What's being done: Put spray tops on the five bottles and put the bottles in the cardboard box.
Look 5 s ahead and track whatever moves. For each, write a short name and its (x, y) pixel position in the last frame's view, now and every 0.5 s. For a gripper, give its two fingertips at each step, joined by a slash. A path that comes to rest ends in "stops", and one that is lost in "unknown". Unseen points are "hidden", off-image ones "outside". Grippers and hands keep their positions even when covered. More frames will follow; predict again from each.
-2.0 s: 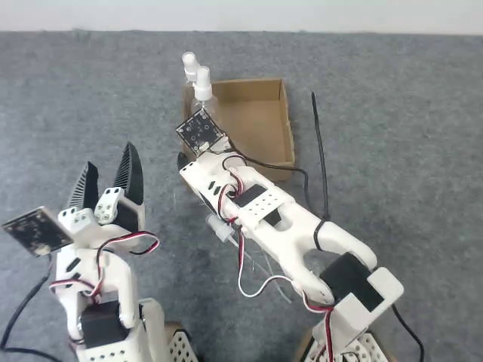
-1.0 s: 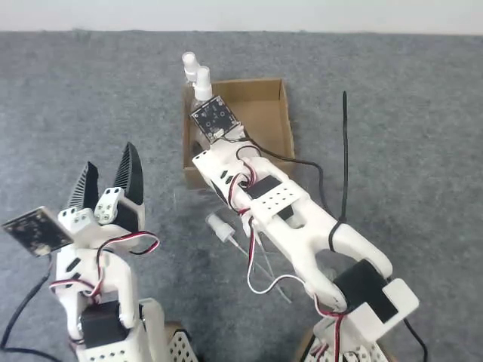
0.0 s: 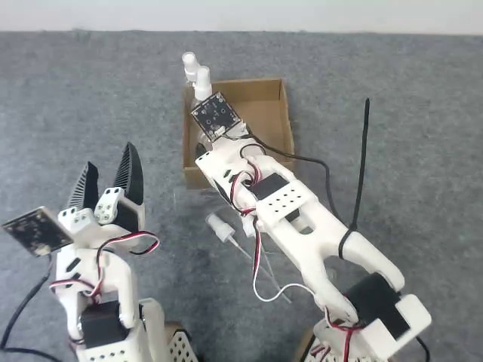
right gripper: (198, 143)/(229, 127) (201, 143)/(235, 126) (210, 154)/(244, 136) (222, 172)/(255, 154) (234, 189)/(266, 171) (236, 205)/(267, 187) (234, 220)/(266, 201) (233, 232)/(263, 213) (234, 233)/(260, 216) (236, 232)/(252, 221) (236, 223)/(252, 212)

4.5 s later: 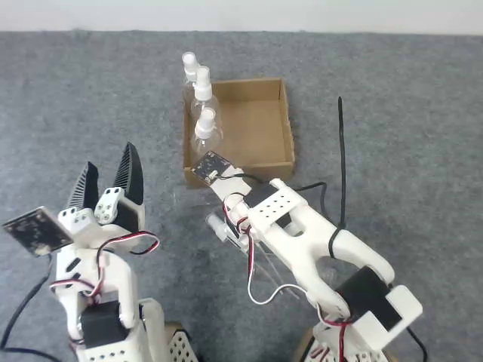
white spray top with tube: (253, 240) (251, 228) (249, 216) (251, 207) (260, 204) (279, 191) (284, 183) stops
left gripper: (89, 161)/(129, 142) (89, 161)/(129, 142) (89, 161)/(129, 142) (89, 161)/(127, 143) (89, 161)/(122, 145) (103, 160)/(134, 148) (130, 160)/(164, 156) (144, 162)/(174, 159) (149, 195)/(181, 190) (180, 214)/(211, 206) (187, 223)/(217, 213)
right gripper: (236, 232)/(252, 221) (236, 223)/(252, 212) (235, 215)/(253, 203) (238, 209)/(256, 195) (245, 206)/(266, 189) (264, 192)/(288, 178) (269, 183)/(294, 170) stops

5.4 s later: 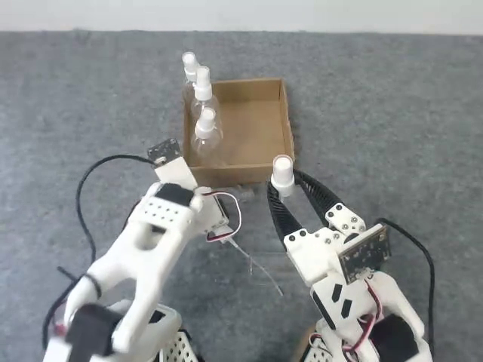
white spray top with tube: (284, 183) (284, 183) (284, 183) (282, 182) (276, 183) (266, 187) (255, 191) (248, 193) stops
white spray top with tube: (232, 241) (231, 244) (222, 252) (214, 244) (201, 232) (192, 225) (182, 218) (169, 212) (149, 206) (129, 201) (118, 215)
clear plastic bottle: (211, 199) (211, 198) (211, 198) (209, 195) (206, 194) (204, 201) (202, 208) (201, 212) stops
left gripper: (194, 230)/(221, 219) (201, 235)/(222, 222) (205, 235)/(219, 227) (195, 228)/(210, 219) (182, 219)/(196, 210) (171, 215)/(183, 205) (160, 211)/(171, 199) (145, 207)/(155, 194) (124, 202)/(134, 189) (103, 197)/(112, 183) (94, 213)/(102, 199)
right gripper: (269, 183)/(294, 170) (269, 183)/(294, 170) (269, 183)/(294, 170) (268, 182)/(292, 169) (262, 183)/(286, 169) (252, 187)/(274, 173) (242, 192)/(262, 176) (236, 194)/(254, 179) stops

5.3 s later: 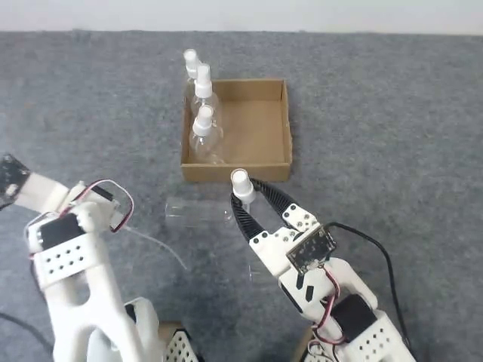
white spray top with tube: (245, 193) (235, 178) (220, 202) stops
clear plastic bottle: (286, 274) (286, 274) (286, 274) (286, 274) (286, 274) (286, 274) (286, 274) (287, 268) (288, 262) (293, 251) (314, 224)
right gripper: (232, 194)/(251, 179) (235, 195)/(256, 176) (243, 198)/(271, 173) (250, 213)/(275, 187) (266, 225)/(288, 199) (272, 249)/(289, 218) (277, 273)/(291, 236) (280, 275)/(292, 240) (282, 272)/(293, 241) (287, 263)/(299, 237) (302, 234)/(324, 215)

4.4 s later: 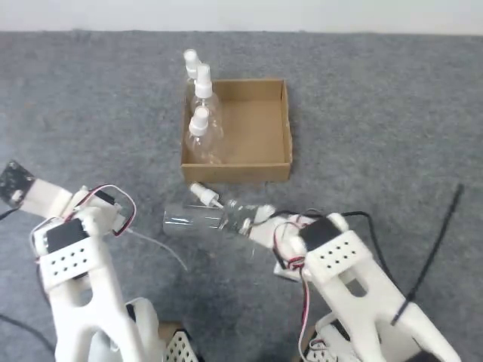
clear plastic bottle: (288, 256) (309, 229) (331, 202) (351, 185) (361, 186) (356, 187) (353, 187) (347, 190) (344, 192) (341, 183) (344, 181)
right gripper: (284, 269)/(294, 241) (299, 240)/(319, 219) (315, 211)/(343, 197) (332, 187)/(365, 187) (345, 178)/(374, 194) (347, 176)/(368, 199) (345, 175)/(363, 201) (340, 178)/(358, 203) (337, 179)/(355, 204) (334, 171)/(354, 195) (333, 172)/(359, 188)

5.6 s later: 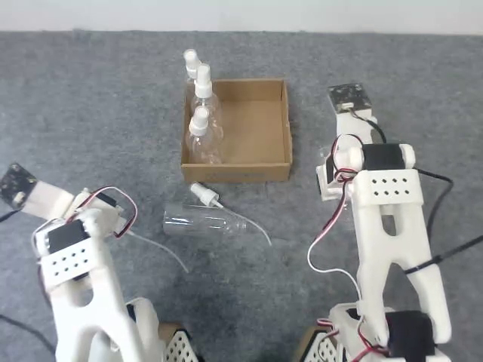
right gripper: (325, 187)/(355, 180) (331, 201)/(353, 182) (322, 182)/(352, 184) (328, 170)/(345, 199) (324, 175)/(354, 211) (321, 180)/(364, 223) (319, 187)/(369, 224) (322, 197)/(367, 208) (325, 207)/(365, 191) (327, 217)/(364, 186) (331, 229)/(364, 199)

